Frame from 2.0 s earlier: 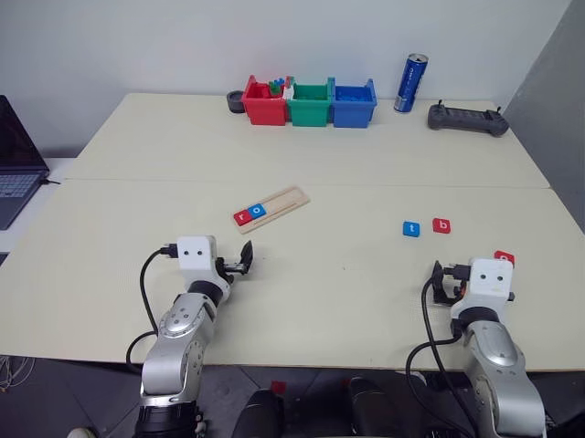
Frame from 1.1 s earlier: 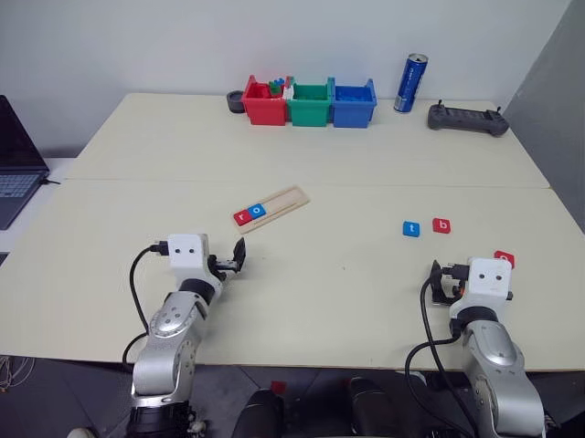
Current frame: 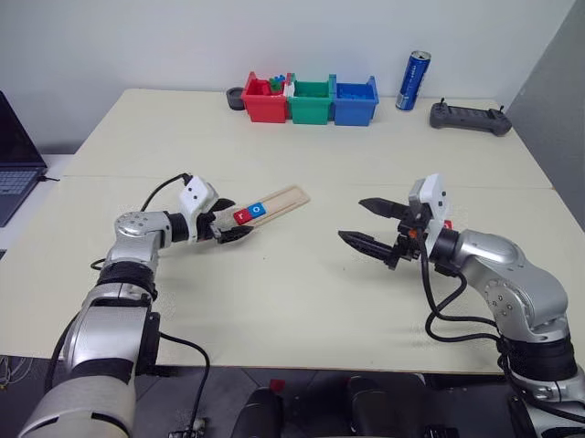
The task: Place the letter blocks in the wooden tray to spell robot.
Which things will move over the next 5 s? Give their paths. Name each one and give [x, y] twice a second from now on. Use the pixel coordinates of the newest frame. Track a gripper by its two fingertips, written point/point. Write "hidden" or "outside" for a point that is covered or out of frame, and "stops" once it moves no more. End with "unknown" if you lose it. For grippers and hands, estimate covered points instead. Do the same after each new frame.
wooden tray: [271, 209] [271, 208] [270, 209] [270, 207] [289, 219] [352, 260] [357, 258] [357, 259] [357, 261] [358, 260] [373, 264]
red letter r block: [242, 217] [241, 216] [241, 217] [242, 217] [259, 226] [315, 255] [323, 254] [324, 254] [324, 254] [324, 255] [339, 257]
blue letter o block: [257, 211] [255, 210] [255, 211] [256, 210] [274, 221] [334, 255] [340, 255] [340, 255] [341, 256] [341, 256] [356, 259]
left gripper: [236, 203]/[254, 227] [240, 201]/[260, 224] [237, 207]/[258, 228] [238, 210]/[258, 229] [258, 218]/[271, 240] [321, 243]/[322, 274] [327, 242]/[329, 272] [327, 243]/[329, 273] [330, 243]/[330, 277] [329, 244]/[330, 274] [345, 245]/[345, 276]
right gripper: [337, 233]/[358, 202] [342, 233]/[365, 204] [342, 225]/[366, 199] [344, 222]/[369, 195] [356, 231]/[379, 200] [385, 271]/[398, 228] [378, 263]/[392, 221] [376, 258]/[390, 218] [376, 256]/[391, 215] [376, 253]/[392, 214] [382, 266]/[398, 226]

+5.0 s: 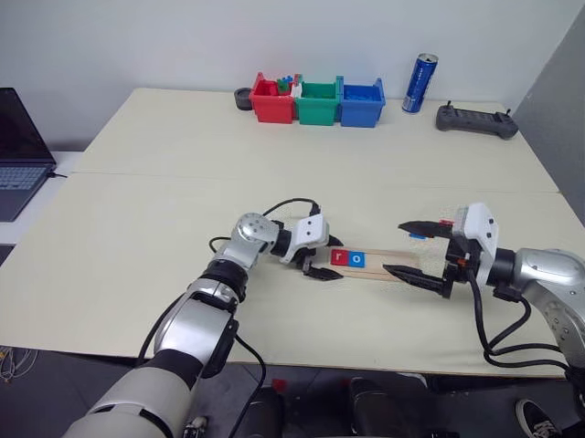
red letter b block: [447, 226] [446, 226] [445, 226] [443, 225] [441, 224] [441, 224] [441, 224] [441, 224] [440, 224] [443, 250] [458, 282]
left gripper: [345, 245]/[345, 276] [349, 245]/[350, 276] [350, 238]/[352, 274] [341, 218]/[343, 255] [350, 216]/[359, 255] [351, 225]/[359, 266] [348, 223]/[356, 265] [346, 223]/[354, 265] [341, 225]/[349, 266] [335, 229]/[342, 270] [344, 228]/[351, 269]
right gripper: [382, 266]/[398, 226] [395, 277]/[408, 237] [403, 279]/[417, 240] [412, 255]/[438, 227] [441, 225]/[491, 222] [433, 225]/[483, 227] [425, 222]/[467, 224] [428, 224]/[454, 225] [429, 223]/[450, 221] [432, 250]/[452, 249] [446, 280]/[468, 280]

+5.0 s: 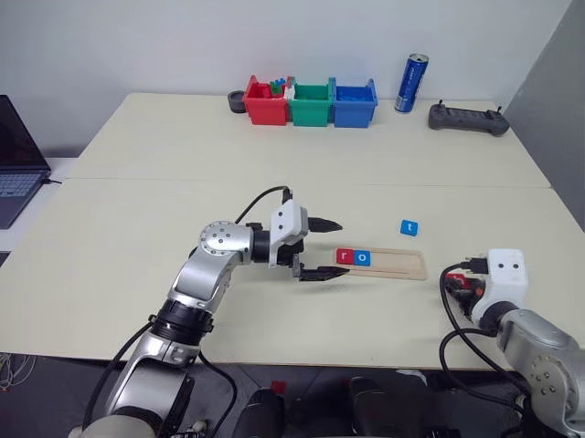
red letter b block: [458, 282] [459, 284] [459, 284] [459, 284] [458, 280] [457, 275] [416, 267] [376, 259] [382, 258] stops
left gripper: [344, 228]/[351, 269] [343, 225]/[351, 266] [346, 224]/[354, 266] [350, 226]/[357, 268] [348, 232]/[352, 275] [346, 236]/[346, 281] [336, 234]/[339, 278] [327, 232]/[331, 276] [331, 231]/[334, 275] stops
right gripper: [446, 280]/[468, 280] [442, 280]/[478, 280] [435, 265]/[470, 249] [460, 304]/[467, 266] [458, 293]/[463, 265] [457, 285]/[461, 267] [417, 277]/[419, 259] [377, 269]/[378, 250] [383, 267]/[385, 249] [382, 265]/[383, 246] [381, 268]/[383, 237]

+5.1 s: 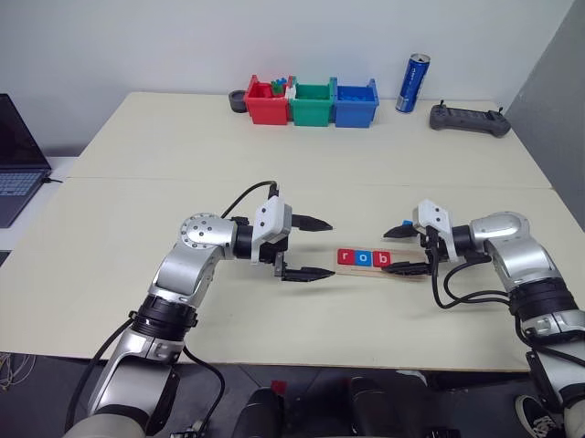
red letter o block: hidden [509, 262] [506, 260] [505, 259] [500, 257] [461, 268] [443, 275] [451, 274] stops
left gripper: [334, 228]/[336, 273] [334, 228]/[336, 273] [352, 232]/[353, 276] [353, 233]/[354, 278] [352, 231]/[354, 276] [352, 231]/[354, 277] stops
right gripper: [381, 269]/[383, 235] [421, 236]/[444, 210] [486, 247]/[536, 248] [489, 255]/[524, 260] [486, 254]/[511, 257] [450, 266]/[472, 267] [433, 272]/[454, 274] [441, 268]/[466, 270] [439, 262]/[477, 256] [439, 292]/[452, 255] [445, 292]/[451, 258]

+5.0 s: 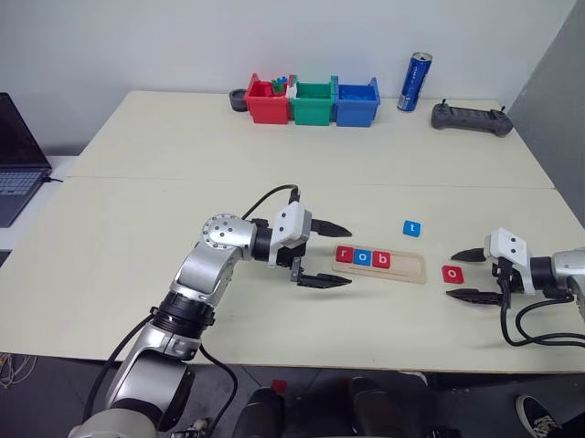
red letter o block: [452, 275] [444, 268] [420, 248] [408, 254] [398, 259] stops
right gripper: [445, 292]/[451, 258] [439, 282]/[443, 256] [416, 257]/[420, 238] [404, 264]/[407, 245] [394, 270]/[397, 250] [396, 271]/[398, 249] [399, 269]/[403, 237] [406, 245]/[419, 215] [410, 226]/[435, 205] [419, 235]/[438, 216] [421, 253]/[427, 244]

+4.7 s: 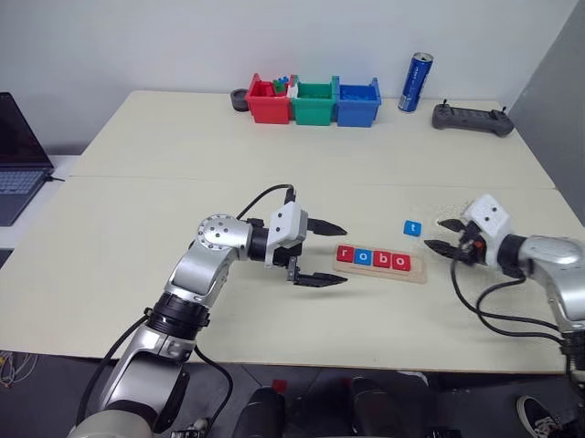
blue letter t block: [410, 228] [410, 228] [410, 228] [410, 228] [412, 228] [412, 228] [410, 227] [409, 227] [415, 227] [430, 246] [447, 270]
right gripper: [424, 241]/[437, 222] [420, 262]/[420, 259] [405, 264]/[406, 261] [401, 259]/[403, 256] [397, 234]/[414, 219] [392, 218]/[425, 206] [390, 221]/[430, 216] [390, 227]/[428, 224] [403, 226]/[426, 226] [418, 245]/[442, 245] [432, 269]/[463, 269]

